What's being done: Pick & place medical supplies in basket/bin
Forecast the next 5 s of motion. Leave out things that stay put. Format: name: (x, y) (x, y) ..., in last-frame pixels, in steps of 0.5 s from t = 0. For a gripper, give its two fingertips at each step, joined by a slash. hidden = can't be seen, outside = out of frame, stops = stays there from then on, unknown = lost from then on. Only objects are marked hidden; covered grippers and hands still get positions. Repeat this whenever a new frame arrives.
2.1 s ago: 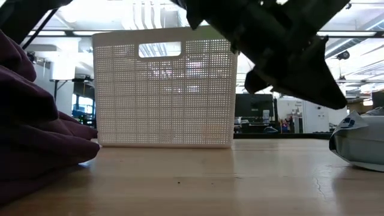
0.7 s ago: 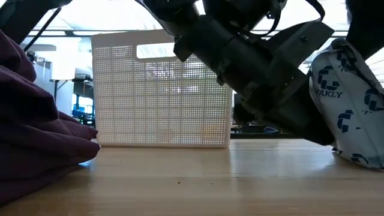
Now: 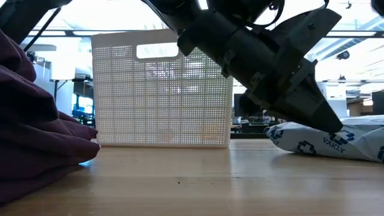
white mesh plastic basket: (163, 89) (163, 89) (163, 89) (163, 89) (162, 89) (157, 90) (155, 89) (152, 88) stops
white Vakly mailer package: (341, 139) (341, 139) (331, 139) (329, 138) (328, 138) (323, 132) (312, 93) (302, 53) hidden hidden hidden
robot's left gripper: (333, 113)/(334, 113) (338, 101)/(339, 101) (316, 122)/(317, 122) (306, 129)/(307, 129) (304, 143)/(304, 143) (285, 168)/(285, 168) (294, 153)/(294, 153) (264, 7)/(264, 6) outside outside (79, 36)/(88, 29)
robot's right gripper: outside (383, 114)/outside (357, 120)/(375, 139) (359, 104)/(376, 128) (352, 115)/(370, 137) (328, 112)/(341, 138) (308, 108)/(318, 131) (298, 70)/(303, 85) outside (177, 25)/(190, 40) (201, 22)/(214, 31)

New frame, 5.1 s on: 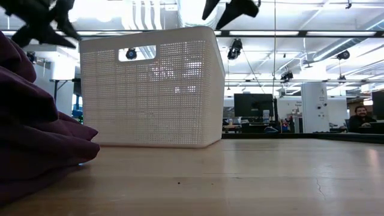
white mesh plastic basket: (152, 88) (158, 88) (196, 89) stops
robot's left gripper: (78, 46)/(84, 42) (110, 70)/(110, 70) (128, 53)/(128, 53) (71, 55)/(76, 43) (51, 73)/(66, 56) outside outside outside outside outside (8, 55)/outside
robot's right gripper: (204, 22)/(216, 31) (226, 27)/(230, 29) (251, 16)/(253, 18) (267, 22)/(275, 29) (298, 46)/(308, 50) (263, 14)/(272, 31) outside/(162, 1) outside outside outside outside

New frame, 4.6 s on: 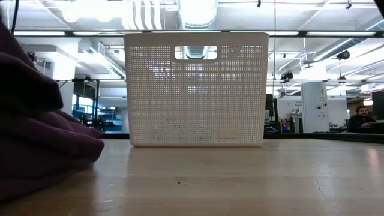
robot's left gripper: outside outside outside outside outside outside outside outside outside outside (97, 85)/(100, 79)

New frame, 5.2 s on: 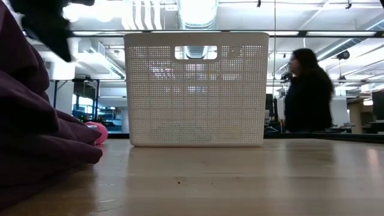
robot's left gripper: (69, 56)/(68, 50) outside outside/(3, 95) outside/(4, 113) (3, 88)/(12, 83) outside (11, 123)/(11, 123) outside outside outside (35, 117)/(35, 117)
robot's right gripper: outside outside/(123, 4) (55, 53)/(82, 78) (80, 81)/(105, 100) (136, 80)/(155, 95) (101, 102)/(121, 116) (93, 146)/(102, 150) (90, 130)/(98, 134) (65, 99)/(73, 105) (57, 67)/(66, 74) (125, 63)/(136, 70)

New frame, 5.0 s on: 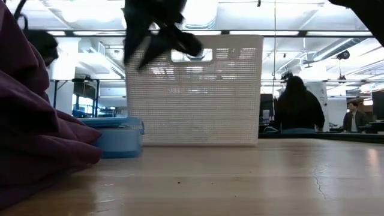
folded purple cloth: (34, 121) (33, 121) (33, 121) (32, 122) (27, 127) (23, 132) stops
translucent blue plastic box: (103, 137) (100, 138) (98, 138) (92, 138) (79, 141) (80, 141) (84, 142) (90, 142) stops
robot's left gripper: (35, 117)/(35, 117) (66, 117)/(66, 117) (36, 140)/(36, 140) (34, 115)/(34, 115) outside outside (7, 148)/(7, 148) (14, 147)/(14, 147) (25, 145)/(25, 145) (41, 143)/(41, 143) (49, 146)/(49, 146)
robot's right gripper: (125, 63)/(136, 70) (145, 96)/(173, 108) (150, 81)/(167, 104) (105, 108)/(122, 135) (108, 120)/(127, 144) (96, 74)/(114, 97) (79, 112)/(102, 136) (134, 127)/(135, 129) (125, 137)/(125, 137) (121, 141)/(121, 141) (120, 165)/(120, 165)

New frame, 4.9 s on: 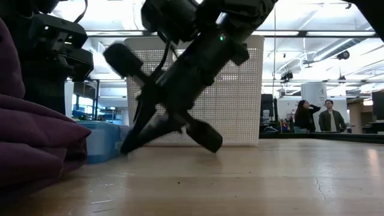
robot's left gripper: (49, 145)/(49, 145) (45, 147)/(45, 147) (46, 146)/(46, 146) (65, 92)/(66, 91) (30, 114)/(33, 112) outside outside (12, 120)/(16, 118) (30, 104)/(34, 102) (12, 130)/(15, 128) outside
robot's right gripper: (125, 160)/(125, 160) (160, 151)/(160, 151) (133, 140)/(133, 140) (132, 122)/(139, 125) (136, 136)/(153, 143) (117, 129)/(136, 141) (112, 120)/(130, 133) (98, 114)/(115, 129) (104, 110)/(132, 133) (100, 105)/(120, 134) (103, 119)/(125, 147)

